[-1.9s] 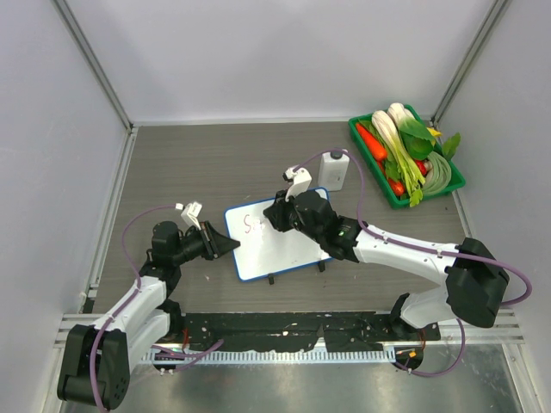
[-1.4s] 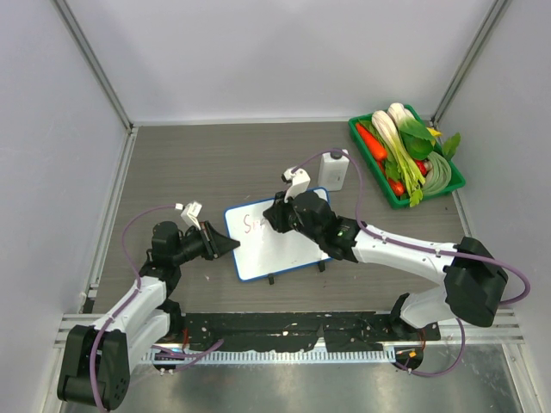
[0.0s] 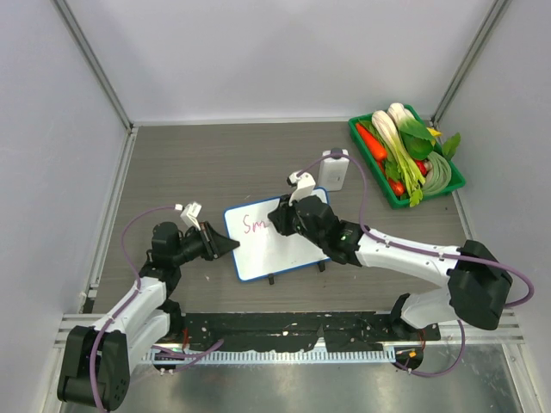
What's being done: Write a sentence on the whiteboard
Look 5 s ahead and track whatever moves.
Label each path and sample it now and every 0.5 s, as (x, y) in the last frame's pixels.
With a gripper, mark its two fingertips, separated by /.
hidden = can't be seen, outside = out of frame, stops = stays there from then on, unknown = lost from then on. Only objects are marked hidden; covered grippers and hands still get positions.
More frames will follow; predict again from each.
white marker with magenta cap: (278, 213) (280, 211) (281, 208) (281, 208) (280, 212) (280, 212) (281, 207) (281, 205) (284, 202) (286, 200) (286, 206)
robot's right gripper: (271, 214)/(274, 213) (271, 213)/(274, 212) (274, 206)/(278, 205) (273, 208)/(277, 207) (273, 212)/(276, 211) (273, 214)/(276, 213) (272, 205)/(276, 204) (272, 206)/(276, 205) (278, 199)/(282, 198) (279, 201)/(283, 200) (279, 208)/(282, 207)

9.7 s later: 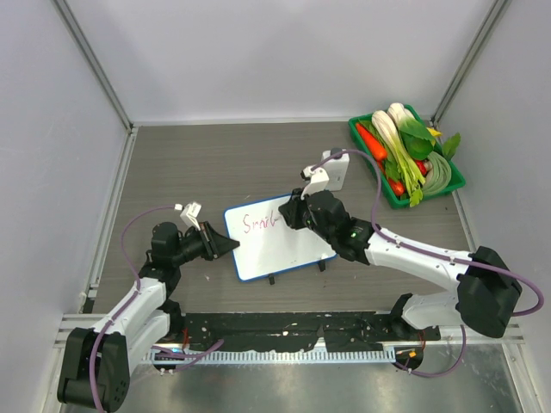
white marker with magenta cap: (290, 206) (292, 206) (294, 206) (296, 207) (298, 210) (298, 207) (297, 202) (296, 199) (303, 193) (307, 193) (308, 191)
robot's left gripper: (235, 242)/(238, 242) (235, 242)/(237, 242) (235, 242)/(237, 242) (235, 242)/(237, 242) (235, 242)/(237, 242) (230, 241)/(239, 241) (203, 217)/(220, 215) (255, 199)/(269, 205) (285, 208)/(290, 213) (289, 212)/(289, 212) (287, 214)/(287, 215)
robot's right gripper: (282, 208)/(285, 207) (283, 211)/(286, 210) (285, 209)/(289, 208) (289, 208)/(293, 207) (290, 210)/(294, 209) (291, 207)/(294, 206) (295, 196)/(298, 195) (284, 203)/(286, 203) (291, 198)/(292, 198) (293, 199)/(294, 199) (290, 204)/(296, 201)

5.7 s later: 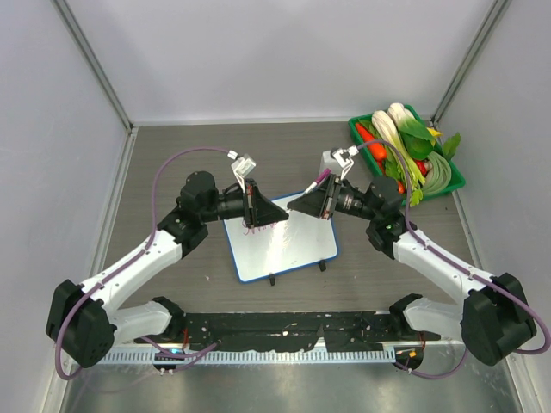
white marker with magenta cap: (308, 190) (311, 193) (314, 195) (320, 194) (318, 195) (316, 195) (312, 194) (310, 194) (307, 194) (308, 196) (308, 198)
robot's left gripper: (287, 214)/(288, 214) (283, 210)/(290, 218) (229, 218)/(248, 218) (222, 240)/(236, 232) (238, 229)/(242, 228) (241, 229)/(242, 229) (237, 228)/(238, 228) stops
robot's right gripper: (288, 205)/(289, 204) (287, 209)/(288, 208) (303, 203)/(304, 203) (306, 203)/(308, 202) (304, 203)/(306, 202) (303, 204)/(305, 203) (301, 200)/(303, 199) (298, 201)/(300, 201) (296, 201)/(298, 200) (296, 201)/(299, 200) (296, 207)/(298, 206)

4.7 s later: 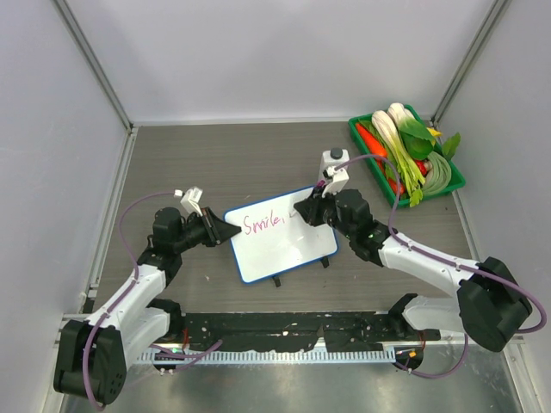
robot's right gripper: (296, 205)/(299, 204) (296, 206)/(299, 205) (299, 202)/(301, 201) (299, 204)/(302, 203) (300, 204)/(302, 204) (301, 199)/(304, 198) (302, 202)/(305, 202) (305, 206)/(307, 205) (307, 197)/(310, 197) (306, 198)/(308, 197) (306, 205)/(309, 205)

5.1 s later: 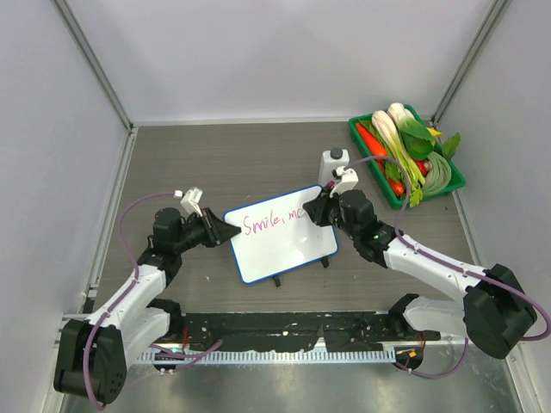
white marker with magenta cap: (317, 198) (318, 192) (318, 192) (320, 197) (323, 186) (322, 185) (322, 186) (321, 187) (322, 193) stops
robot's right gripper: (306, 205)/(309, 205) (307, 198)/(310, 197) (307, 199)/(310, 199) (310, 205)/(313, 205) (311, 191)/(314, 191) (312, 192)/(315, 192) (311, 191)/(314, 191) (311, 191)/(314, 191) (312, 201)/(314, 201) (312, 202)/(315, 202) (313, 197)/(316, 197)

